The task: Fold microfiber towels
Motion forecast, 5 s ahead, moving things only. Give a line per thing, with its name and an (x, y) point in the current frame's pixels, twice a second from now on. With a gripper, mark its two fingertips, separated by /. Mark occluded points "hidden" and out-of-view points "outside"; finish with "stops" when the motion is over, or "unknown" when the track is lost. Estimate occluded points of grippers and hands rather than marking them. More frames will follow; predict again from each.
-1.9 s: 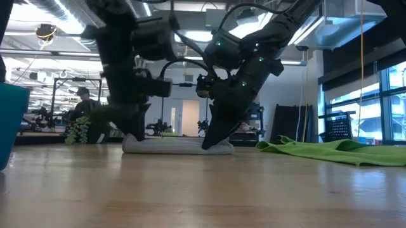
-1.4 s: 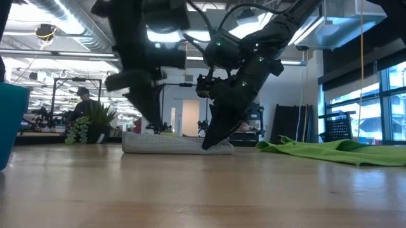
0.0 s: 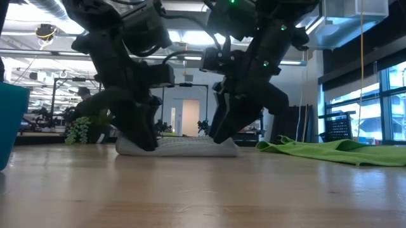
white waffle towel: (178, 146) (176, 146) (174, 146) (173, 146) (176, 141) (180, 136) (189, 134) (199, 136) (209, 137) (216, 137) (212, 134)
robot's left gripper: (145, 161)/(142, 163) (141, 163)/(137, 165) (142, 163)/(137, 165) (134, 141)/(131, 143) (129, 130)/(125, 132) (137, 130)/(133, 132) (145, 129)/(142, 133) (168, 121)/(167, 125) (183, 126)/(182, 129) (193, 122)/(192, 125) (182, 117)/(180, 119)
robot's right gripper: (216, 142)/(211, 137) (216, 161)/(212, 153) (215, 159)/(214, 158) (212, 155)/(212, 155) (207, 136)/(207, 138) (206, 123)/(207, 125) (209, 116)/(209, 118) (215, 120)/(215, 122) (218, 124)/(218, 126) (219, 125)/(220, 127) (224, 110)/(224, 112)

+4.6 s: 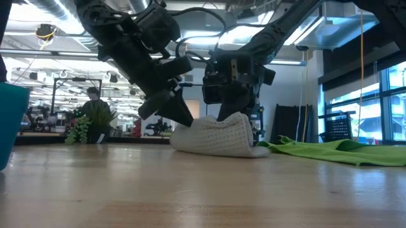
white waffle towel: (217, 137) (211, 133) (204, 138) (200, 140) (204, 136) (206, 134) (207, 133) (209, 133) (205, 135) (182, 134) (179, 135)
robot's left gripper: (193, 122)/(192, 125) (179, 112)/(177, 115) (167, 112)/(164, 114) (160, 114)/(155, 115) (160, 125)/(156, 126) (150, 123)/(145, 124) (173, 111)/(169, 113) (176, 131)/(173, 133) (165, 139)/(165, 139) (133, 127)/(133, 127) (146, 112)/(146, 112)
robot's right gripper: (220, 122)/(220, 125) (225, 110)/(225, 112) (226, 120)/(226, 123) (223, 122)/(223, 124) (224, 117)/(224, 119) (215, 107)/(215, 110) (214, 109)/(214, 113) (214, 111)/(213, 114) (214, 111)/(213, 115) (212, 114)/(212, 117) (218, 125)/(218, 128)

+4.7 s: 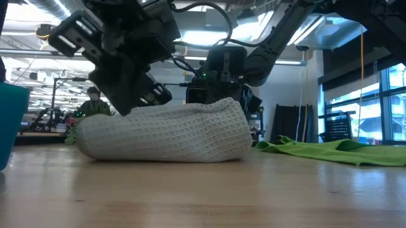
white waffle towel: (168, 133) (187, 136) (181, 136) (175, 136) (176, 138) (178, 141) (187, 143) stops
robot's left gripper: (124, 115)/(124, 115) (155, 121)/(155, 121) (154, 128)/(154, 128) (138, 124)/(138, 124) (117, 120)/(117, 120) (147, 134)/(147, 134) (154, 147)/(154, 147) (148, 157)/(148, 157) (147, 158)/(147, 158) stops
robot's right gripper: (212, 117)/(212, 120) (218, 128)/(219, 131) (219, 129)/(219, 133) (218, 132)/(219, 135) (211, 145)/(211, 148) (210, 149)/(211, 152) (211, 149)/(211, 152) (212, 141)/(213, 144) (222, 145)/(223, 147) (215, 138)/(219, 150) (220, 108)/(221, 120)

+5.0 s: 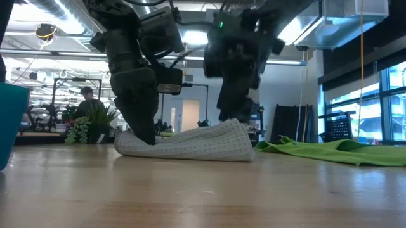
white waffle towel: (187, 144) (184, 146) (182, 147) (182, 147) (182, 145) (182, 144) (184, 144) (183, 144) (182, 144) (180, 144) (178, 144)
robot's left gripper: (144, 159)/(144, 159) (145, 158)/(145, 158) (145, 158)/(145, 158) (148, 158)/(148, 158) (162, 129)/(163, 129) (159, 115)/(157, 114) (166, 132)/(166, 133) (168, 130)/(167, 130) (165, 107)/(164, 107) (159, 104)/(157, 104) (158, 104)/(157, 104)
robot's right gripper: (220, 108)/(221, 120) (225, 117)/(220, 127) (228, 147)/(227, 151) (229, 149)/(227, 153) (229, 150)/(227, 154) (230, 151)/(228, 154) (230, 151)/(228, 154) (230, 151)/(228, 154) (231, 152)/(227, 154) (226, 149)/(222, 151) (224, 148)/(220, 150)

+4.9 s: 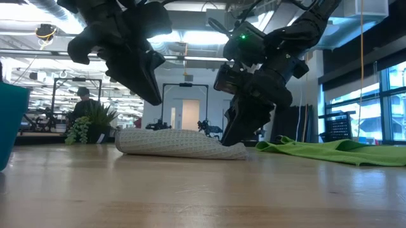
white waffle towel: (178, 144) (178, 144) (178, 144) (177, 144) (176, 144) (176, 144) (176, 143) (176, 142) (176, 141) (173, 141) (144, 118)
robot's left gripper: (158, 104)/(157, 104) (158, 104)/(157, 104) (161, 104)/(158, 104) (171, 114)/(158, 114) (182, 138)/(170, 142) (181, 152)/(170, 159) (174, 155)/(167, 160) (169, 158)/(169, 159) (169, 158)/(169, 159) (169, 159)/(168, 159) (154, 139)/(153, 139)
robot's right gripper: (224, 148)/(220, 150) (224, 147)/(220, 149) (224, 147)/(220, 149) (223, 146)/(219, 148) (221, 145)/(217, 147) (220, 144)/(217, 146) (220, 144)/(216, 146) (220, 144)/(216, 146) (217, 141)/(214, 144) (217, 141)/(214, 145) (220, 97)/(215, 106)

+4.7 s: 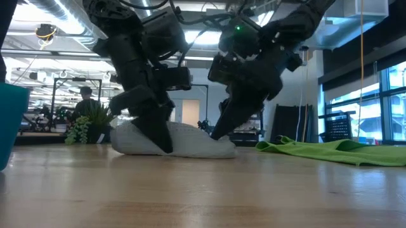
white waffle towel: (171, 141) (126, 103) (81, 66) (37, 35) hidden hidden hidden hidden hidden hidden hidden
robot's left gripper: (166, 156)/(166, 157) (145, 121)/(144, 121) (97, 73)/(95, 72) outside outside outside outside outside outside outside outside
robot's right gripper: (216, 133)/(211, 139) (219, 75)/(215, 85) (225, 56)/(217, 69) (218, 43)/(210, 58) (209, 28)/(202, 46) (202, 17)/(196, 36) stops

